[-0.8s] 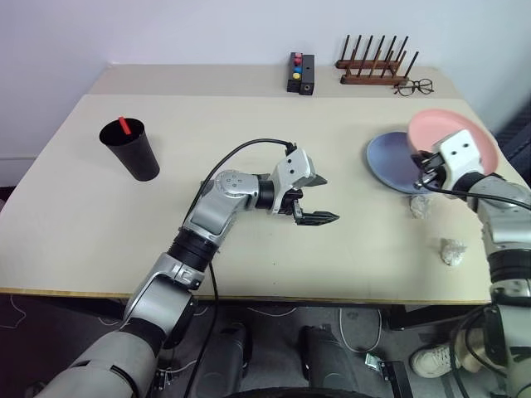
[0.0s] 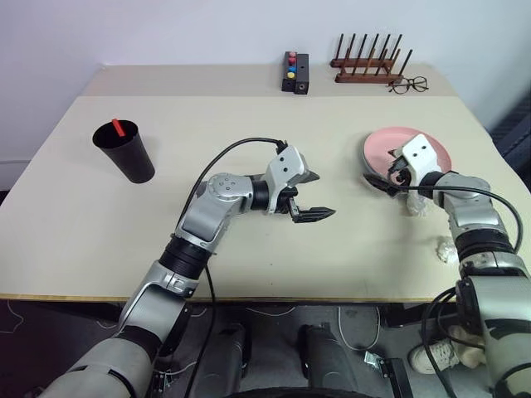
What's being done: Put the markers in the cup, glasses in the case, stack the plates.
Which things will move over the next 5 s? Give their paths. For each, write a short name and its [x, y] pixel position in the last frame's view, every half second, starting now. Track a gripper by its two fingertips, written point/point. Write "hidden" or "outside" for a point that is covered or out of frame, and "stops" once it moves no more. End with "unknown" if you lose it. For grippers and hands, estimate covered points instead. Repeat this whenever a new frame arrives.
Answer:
crumpled white tissue: [451, 250] [451, 250] [451, 250] [449, 234] [429, 154] [390, 169] stops
crumpled white tissue: [418, 205] [418, 205] [418, 205] [418, 205] [418, 205] [418, 205] [418, 205] [418, 205] [414, 202] [426, 151] [415, 135]
left gripper: [320, 177]/[336, 211] [327, 190]/[338, 226] [330, 196]/[337, 233] [328, 195]/[336, 231] [324, 192]/[334, 228] [314, 188]/[327, 223] [316, 191]/[329, 225] [318, 192]/[330, 226] [314, 188]/[327, 223] [317, 187]/[330, 222] [312, 177]/[328, 211]
right gripper: [387, 152]/[363, 174] [439, 191]/[414, 215] [452, 239]/[430, 257] [449, 230]/[436, 239] [429, 150]/[417, 155] [411, 153]/[386, 164] [422, 185]/[398, 198] [426, 194]/[402, 207] [409, 197]/[403, 201] [424, 147]/[416, 151] [412, 126]/[405, 131]

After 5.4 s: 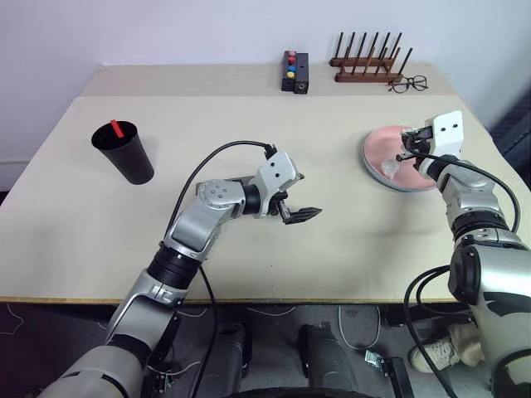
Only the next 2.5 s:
crumpled white tissue: [409, 138] [387, 154] [387, 154] [387, 154] [394, 157] [394, 157]
left gripper: [304, 177]/[323, 210] [309, 174]/[328, 208] [249, 134]/[277, 155] [199, 193]/[227, 219] [172, 221]/[199, 248] [172, 219]/[199, 247]
right gripper: [406, 131]/[401, 135] [421, 133]/[396, 139] [392, 171]/[376, 194] [411, 206]/[392, 229] [434, 224]/[415, 244] [435, 218]/[415, 238]

